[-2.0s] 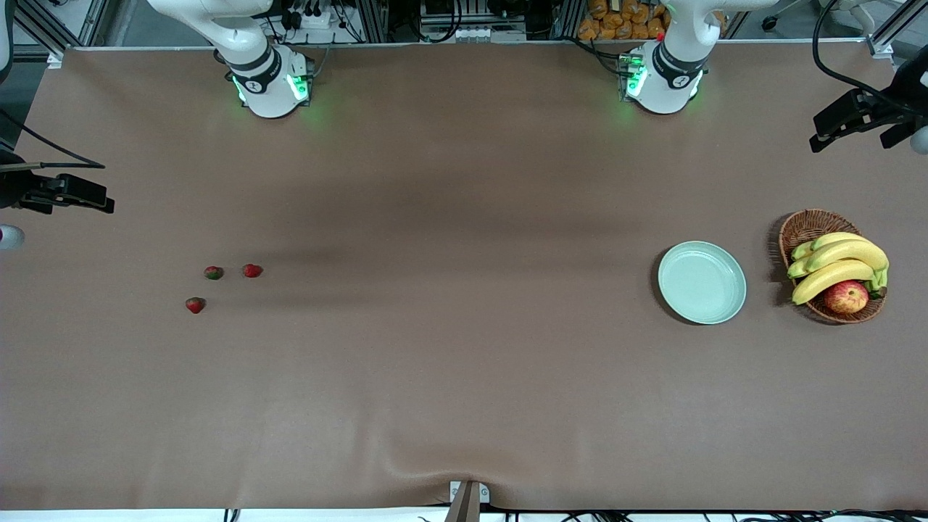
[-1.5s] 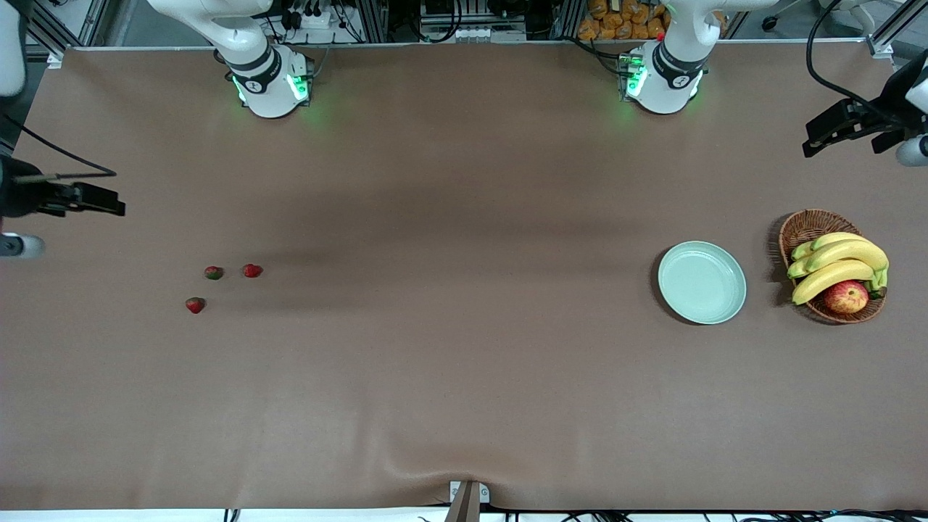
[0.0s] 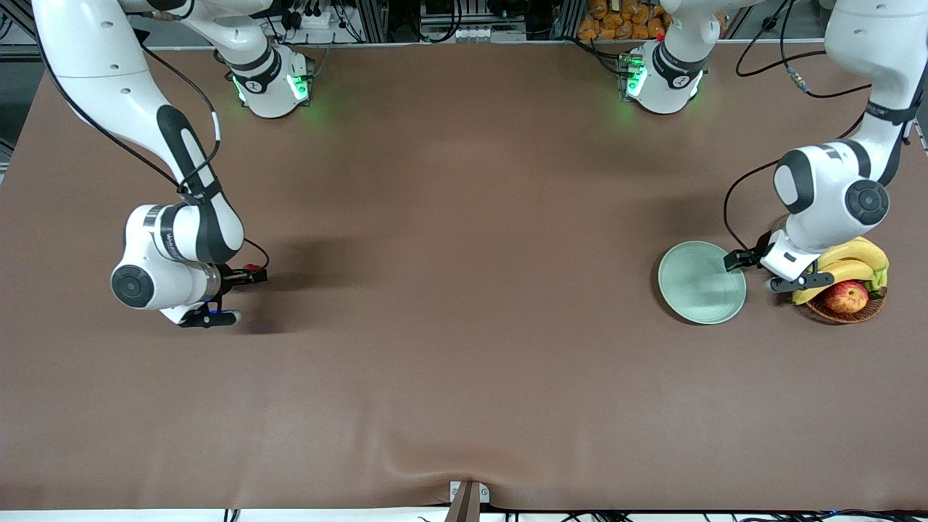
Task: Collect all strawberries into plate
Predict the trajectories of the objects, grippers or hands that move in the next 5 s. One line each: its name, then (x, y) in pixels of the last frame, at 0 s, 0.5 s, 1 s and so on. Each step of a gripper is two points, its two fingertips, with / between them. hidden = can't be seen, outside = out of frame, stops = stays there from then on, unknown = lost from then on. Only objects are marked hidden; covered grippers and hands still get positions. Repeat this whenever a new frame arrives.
red strawberry: (252, 270) hidden hidden hidden hidden hidden hidden (458, 263) (461, 265) hidden hidden
robot's left gripper: (729, 269)/(760, 264) (729, 275)/(752, 272) (739, 279)/(764, 276) (716, 282)/(743, 280) (646, 288)/(672, 285) (592, 284)/(617, 280) (557, 278)/(581, 271) (501, 273)/(524, 261) (464, 273)/(485, 259) (459, 270)/(479, 256) (455, 276)/(473, 261)
robot's right gripper: (228, 277)/(262, 275) (241, 271)/(262, 270) (247, 289)/(261, 288) (298, 297)/(313, 295) (382, 269)/(396, 269) (446, 252)/(459, 252) (434, 263)/(457, 264) (348, 284)/(379, 290) (224, 296)/(261, 300) (172, 278)/(206, 286) (190, 267)/(218, 274)

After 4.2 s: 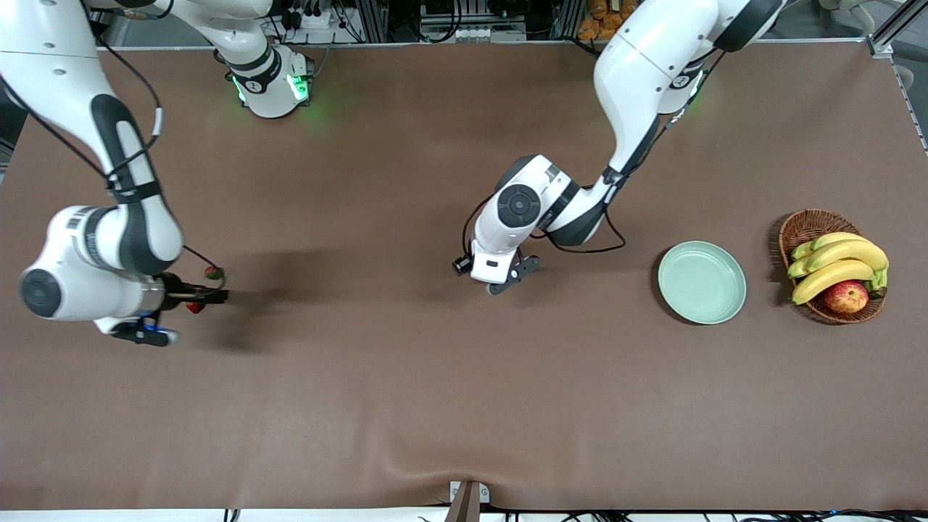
red strawberry: hidden hidden hidden hidden hidden (606, 278) (699, 287) (721, 290) stops
red strawberry: (213, 273) (213, 273) (213, 273) (219, 275) (241, 282) (262, 290) (399, 262) (460, 260) (464, 262) (463, 264) hidden
robot's left gripper: (463, 270)/(483, 257) (457, 273)/(476, 258) (457, 275)/(471, 264) (459, 276)/(467, 269) (494, 294)/(503, 287) (604, 292)/(615, 287) (702, 298)/(712, 295) (713, 299)/(732, 296) (699, 300)/(736, 294) (609, 282)/(646, 270) (498, 268)/(534, 255)
robot's right gripper: (190, 288)/(226, 294) (180, 268)/(213, 277) (194, 268)/(219, 275) (200, 271)/(220, 277) (209, 274)/(220, 277) (257, 293)/(270, 294) (399, 262)/(410, 264) (457, 259)/(467, 263) (429, 275)/(451, 291) (287, 303)/(318, 320) (193, 312)/(228, 318)

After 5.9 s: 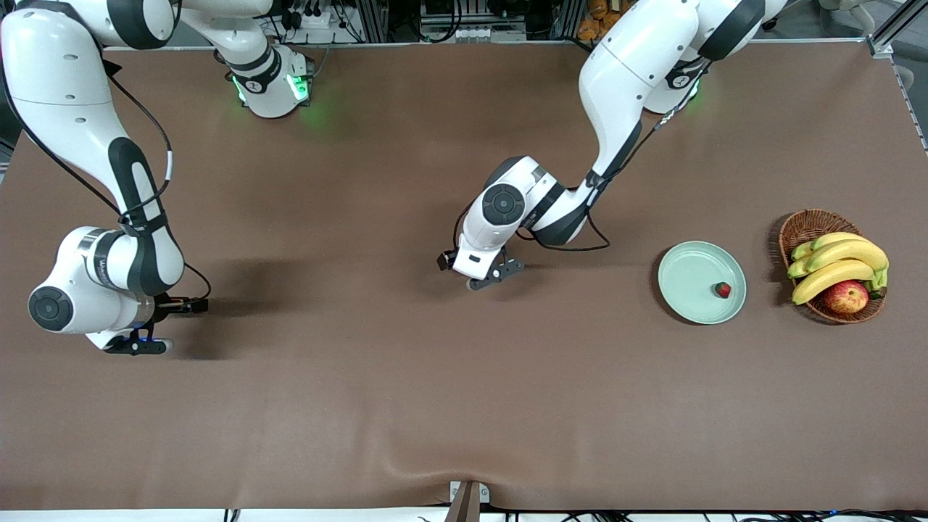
red strawberry: hidden hidden hidden hidden hidden (677, 280) (686, 289) hidden (682, 260) stops
robot's left gripper: (449, 267)/(481, 252) (450, 269)/(476, 258) (458, 275)/(469, 270) (508, 293)/(520, 286) (625, 286)/(638, 279) (672, 287)/(684, 282) (684, 295)/(715, 284) (601, 286)/(638, 269) (498, 261)/(532, 241) (486, 250)/(515, 227) (490, 253)/(515, 229)
robot's right gripper: (169, 304)/(204, 304) (184, 303)/(202, 303) (187, 312)/(200, 312) (262, 327)/(274, 328) (408, 275)/(420, 277) (459, 255)/(470, 256) (461, 259)/(478, 261) (434, 279)/(465, 286) (306, 278)/(340, 288) (160, 244)/(205, 250) (70, 203)/(124, 203)

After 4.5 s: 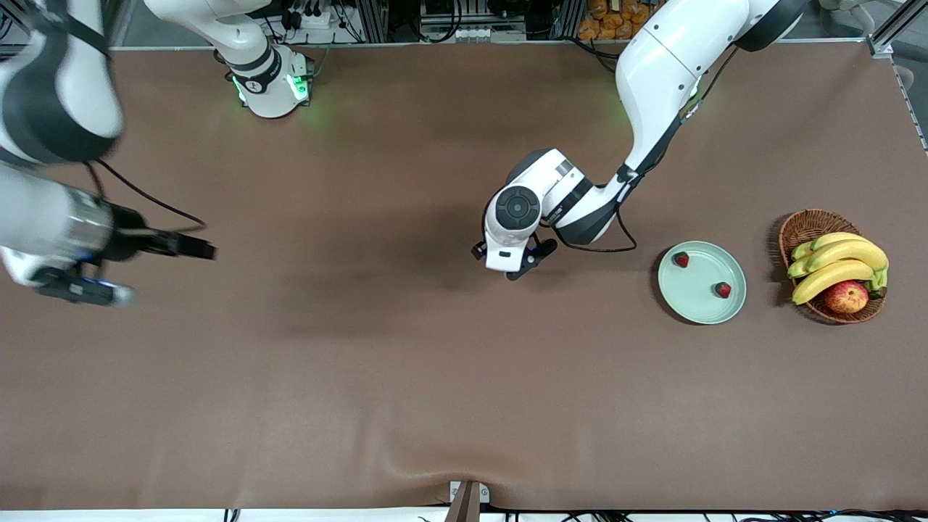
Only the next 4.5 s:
robot's left gripper: (485, 250)/(514, 228) (490, 253)/(516, 229) (492, 250)/(511, 232) (495, 248)/(506, 237) (517, 263)/(527, 254) (594, 279)/(605, 271) (688, 288)/(700, 282) (692, 292)/(726, 280) (708, 271)/(759, 256) (745, 238)/(804, 223)
robot's right gripper: (166, 246)/(210, 252) (73, 204)/(126, 204) (33, 198)/(91, 197) (47, 201)/(106, 200) (60, 209)/(117, 208) (73, 214)/(128, 214) (80, 197)/(132, 198) (69, 197)/(123, 198) stops

